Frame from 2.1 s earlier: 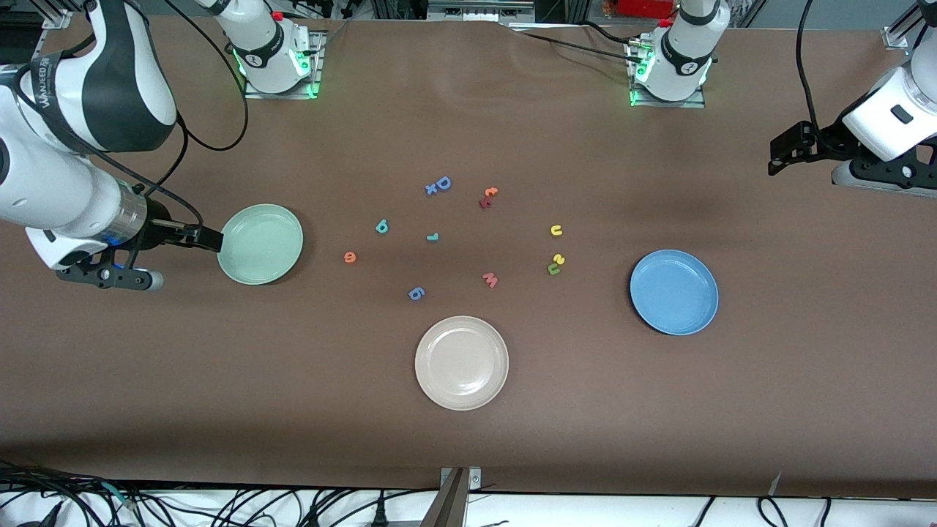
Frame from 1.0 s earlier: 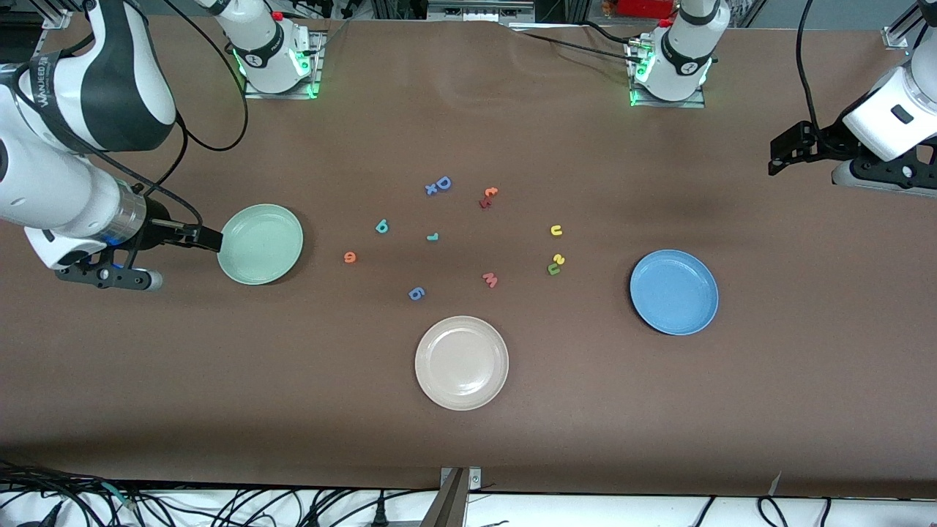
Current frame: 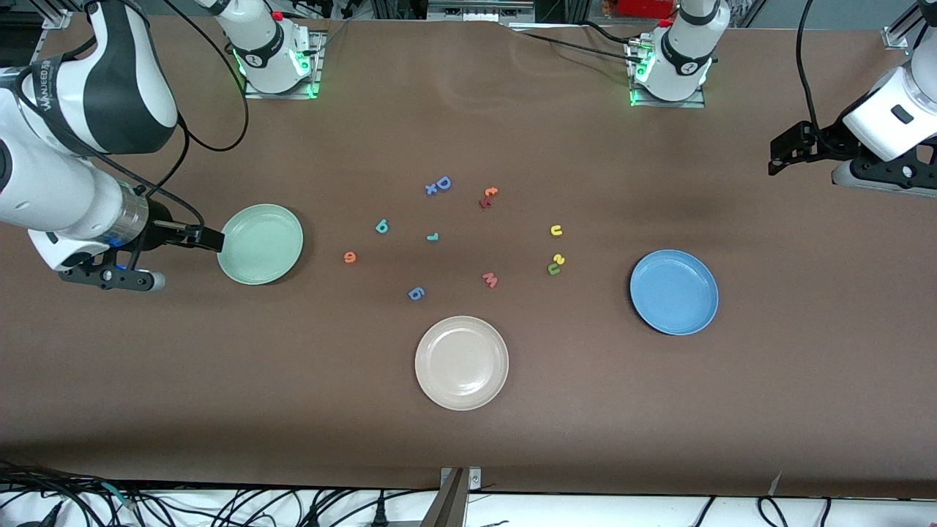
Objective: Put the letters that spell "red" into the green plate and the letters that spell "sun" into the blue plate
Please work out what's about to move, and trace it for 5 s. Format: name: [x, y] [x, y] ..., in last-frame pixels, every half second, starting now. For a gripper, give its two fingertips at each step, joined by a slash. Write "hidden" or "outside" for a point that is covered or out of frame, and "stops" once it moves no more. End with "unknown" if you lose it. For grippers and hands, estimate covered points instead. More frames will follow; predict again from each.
robot's left gripper: [771, 170]/[829, 178] [771, 170]/[829, 178] [771, 170]/[829, 178] [771, 170]/[829, 178] [771, 170]/[829, 178] [771, 170]/[829, 178] [771, 170]/[829, 178] [771, 170]/[828, 178] [771, 170]/[828, 178] [745, 161]/[800, 172] [686, 175]/[734, 188]
robot's right gripper: [169, 240]/[219, 247] [170, 240]/[219, 247] [170, 241]/[220, 247] [170, 240]/[220, 247] [170, 240]/[220, 247] [171, 240]/[220, 247] [172, 238]/[222, 245] [173, 237]/[223, 244] [173, 237]/[223, 244] [179, 236]/[228, 242] [221, 237]/[269, 243]

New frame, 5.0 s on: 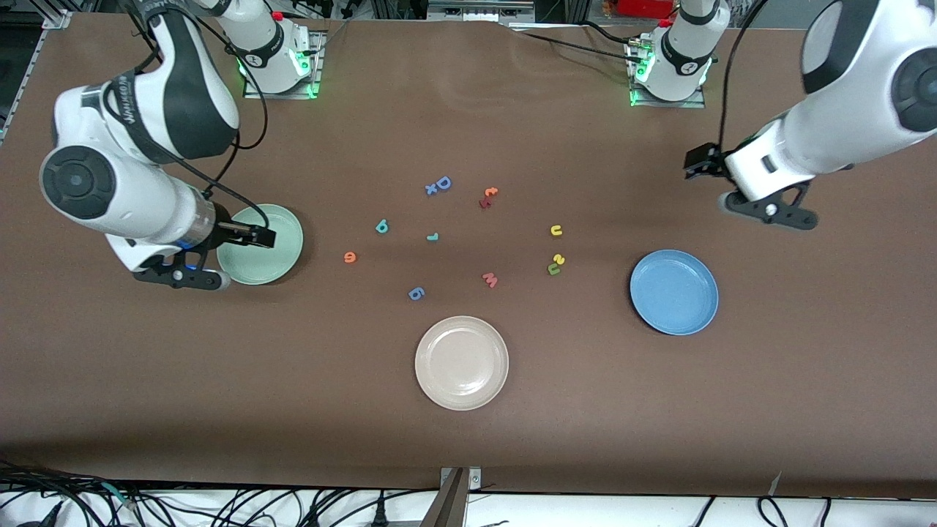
robot's left gripper: [689, 174]/[738, 187] [614, 211]/[658, 221] [556, 228]/[595, 235] [550, 234]/[587, 237] [537, 233]/[573, 234] [538, 230]/[573, 230] [544, 230]/[563, 230] [548, 228]/[558, 228] [588, 232]/[600, 233] [644, 254]/[656, 257] [658, 271]/[668, 275]
robot's right gripper: [219, 236]/[267, 243] [273, 245]/[316, 251] [309, 248]/[347, 253] [327, 252]/[361, 256] [339, 253]/[363, 256] [341, 256]/[363, 258] [346, 258]/[357, 258] [338, 255]/[349, 256] [280, 249]/[292, 250] [235, 243]/[247, 243] [236, 246]/[247, 246]

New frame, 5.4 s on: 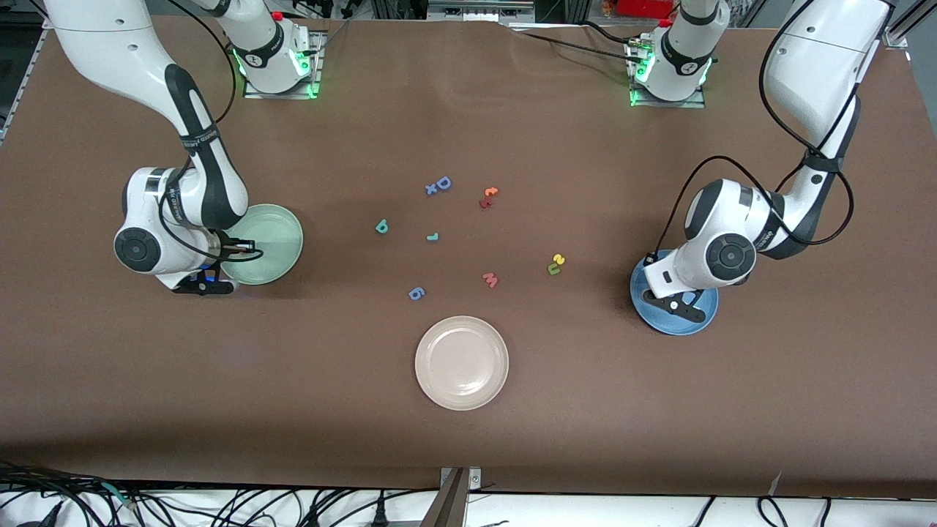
robot's left gripper: [657, 271]/[668, 275] [659, 272]/[677, 278] [628, 268]/[665, 285] [576, 256]/[610, 276] [545, 250]/[576, 271] [542, 248]/[572, 268] [548, 255]/[559, 262] [558, 256]/[568, 262] [607, 270]/[618, 276] [655, 283]/[664, 291] [640, 282]/[656, 298]
robot's right gripper: [234, 246]/[248, 246] [218, 242]/[256, 242] [260, 229]/[302, 234] [322, 218]/[359, 231] [359, 220]/[392, 236] [365, 220]/[391, 233] [371, 225]/[391, 235] [377, 228]/[387, 233] [366, 227]/[376, 231] [290, 227]/[301, 231] [253, 228]/[265, 230]

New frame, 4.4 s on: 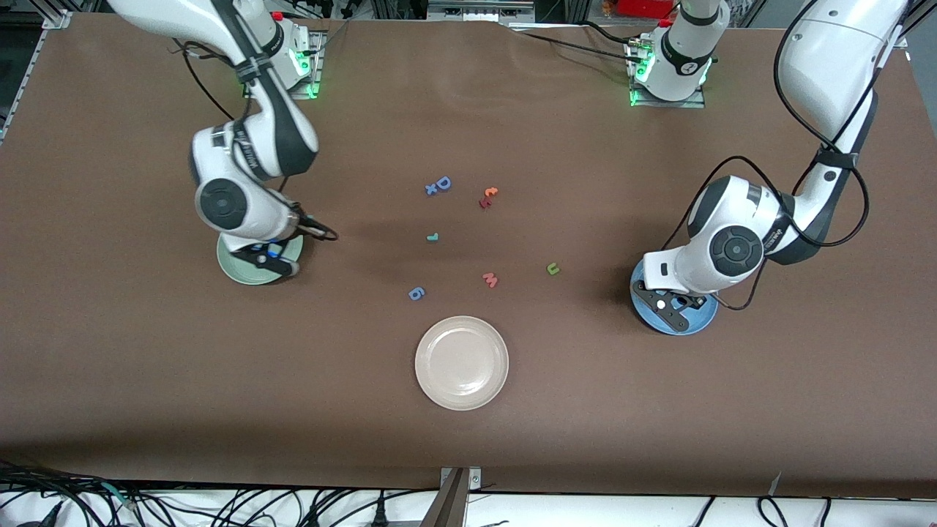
robot's left gripper: [657, 283]/[666, 291] [641, 284]/[655, 297] [628, 276]/[656, 304] [567, 260]/[598, 285] [544, 251]/[575, 271] [542, 262]/[573, 280] [542, 262]/[570, 280] [548, 269]/[557, 275] [553, 274]/[562, 279] [586, 281]/[596, 287] [678, 298]/[687, 306]
robot's right gripper: [305, 226]/[316, 230] [252, 229]/[263, 231] [253, 232]/[264, 233] [246, 233]/[268, 235] [278, 221]/[315, 230] [352, 214]/[385, 230] [406, 221]/[437, 237] [419, 227]/[448, 240] [421, 231]/[444, 240] [427, 235]/[438, 239] [430, 236]/[436, 238]

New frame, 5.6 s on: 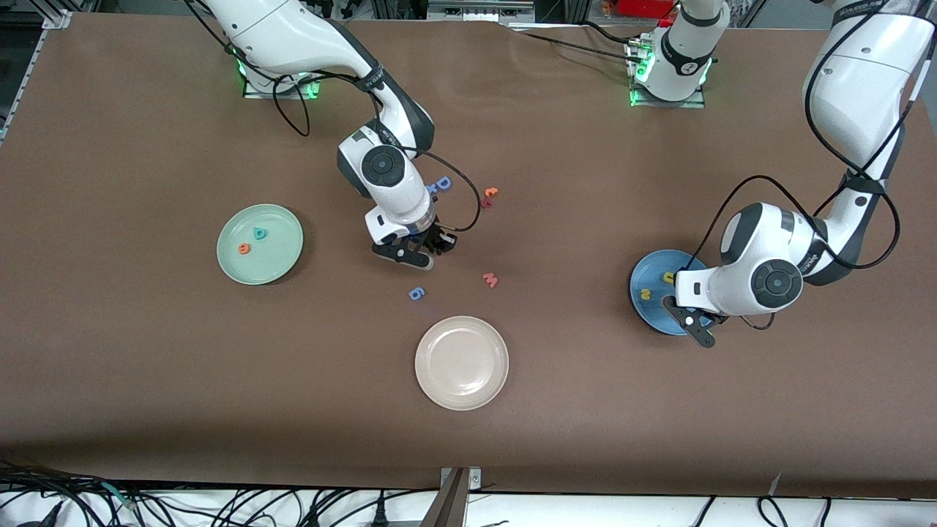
robot's left gripper: [681, 293]/[688, 301] [678, 289]/[695, 310] [683, 280]/[712, 314] [707, 240]/[748, 273] [785, 232]/[838, 258] [764, 204]/[821, 213] [752, 187]/[809, 194] [752, 188]/[808, 193] [765, 190]/[821, 193] stops
robot's right gripper: [434, 250]/[440, 252] [416, 268]/[440, 271] [413, 265]/[437, 268] [413, 265]/[435, 267] [412, 264]/[434, 267] [413, 264]/[433, 266] [417, 265]/[429, 267] [415, 265]/[427, 266] [392, 262]/[405, 264] [311, 259]/[325, 260] [271, 253]/[284, 253]

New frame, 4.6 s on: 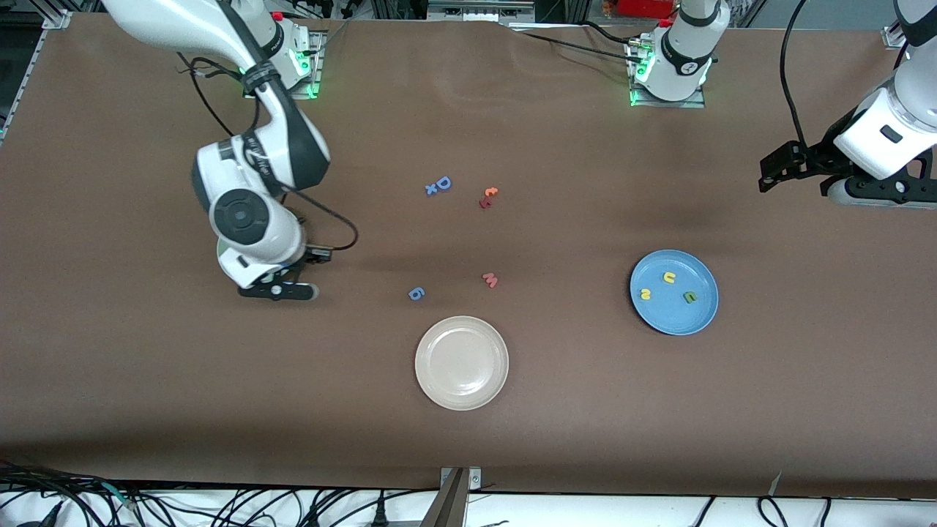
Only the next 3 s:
robot's right gripper: [298, 259]/[312, 260] [272, 251]/[285, 251] [274, 244]/[287, 243] [263, 244]/[292, 243] [220, 236]/[266, 238] [175, 228]/[228, 232] [136, 222]/[192, 228]

